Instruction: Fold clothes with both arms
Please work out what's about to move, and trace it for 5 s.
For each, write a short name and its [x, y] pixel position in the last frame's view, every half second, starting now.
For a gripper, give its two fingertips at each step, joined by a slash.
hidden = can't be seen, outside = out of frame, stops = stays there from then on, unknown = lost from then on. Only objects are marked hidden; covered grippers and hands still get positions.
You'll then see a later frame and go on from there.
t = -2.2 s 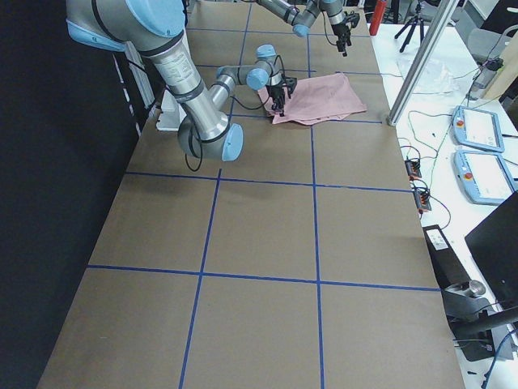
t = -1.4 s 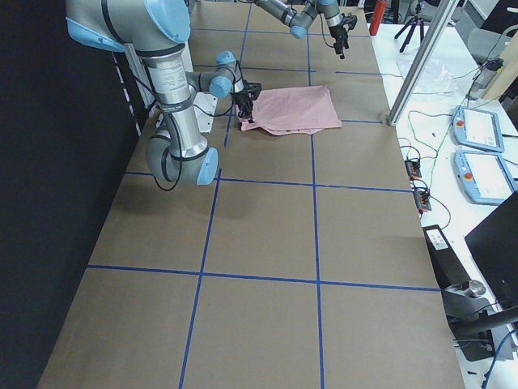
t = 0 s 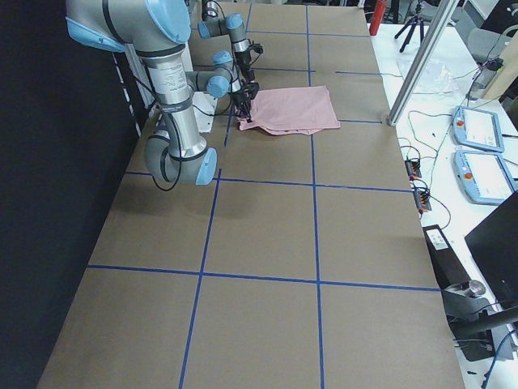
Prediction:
pink cloth: [289, 110] [289, 110] [289, 110] [289, 110] [289, 110] [289, 110] [287, 111] [278, 113] [269, 115] [271, 116] [275, 118]
robot's left gripper: [251, 86]/[255, 89] [241, 90]/[245, 93] [236, 92]/[240, 95] [233, 95]/[236, 98] [233, 95]/[236, 98] [234, 96]/[236, 97] [234, 93]/[234, 93] [226, 71]/[226, 71] [224, 60]/[224, 60] [246, 64]/[246, 64] [267, 71]/[267, 71]
robot's right gripper: [250, 122]/[250, 123] [250, 122]/[250, 123] [250, 122]/[250, 123] [250, 122]/[250, 123] [250, 122]/[250, 122] [250, 122]/[250, 122] [250, 122]/[250, 122] [241, 109]/[241, 109] [236, 104]/[236, 105] [252, 104]/[252, 104] [274, 111]/[273, 111]

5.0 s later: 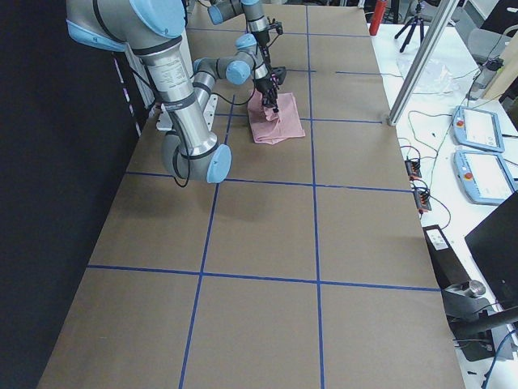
robot's left gripper: [269, 72]/[269, 72] [294, 79]/[294, 80] [311, 66]/[309, 73] [312, 51]/[307, 59] [322, 8]/[313, 18] outside outside outside stops
robot's right gripper: [276, 111]/[275, 112] [298, 117]/[297, 120] [322, 115]/[322, 126] [330, 122]/[332, 135] [348, 165]/[358, 183] [335, 240]/[348, 265] [300, 281]/[304, 313] [275, 272]/[275, 304] [260, 281]/[259, 313] [252, 288]/[250, 320] [251, 288]/[249, 320]

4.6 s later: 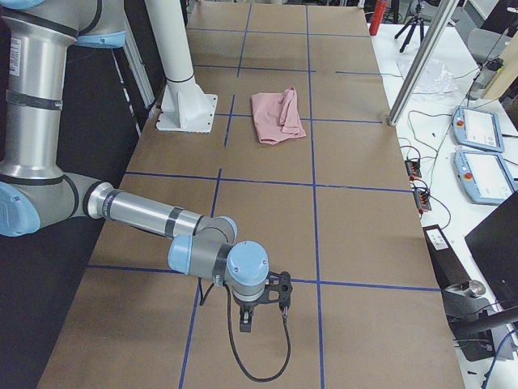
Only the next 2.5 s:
robot's right gripper: [250, 289]/[248, 322] [252, 286]/[250, 319] [253, 285]/[252, 317] [257, 282]/[257, 314] stops

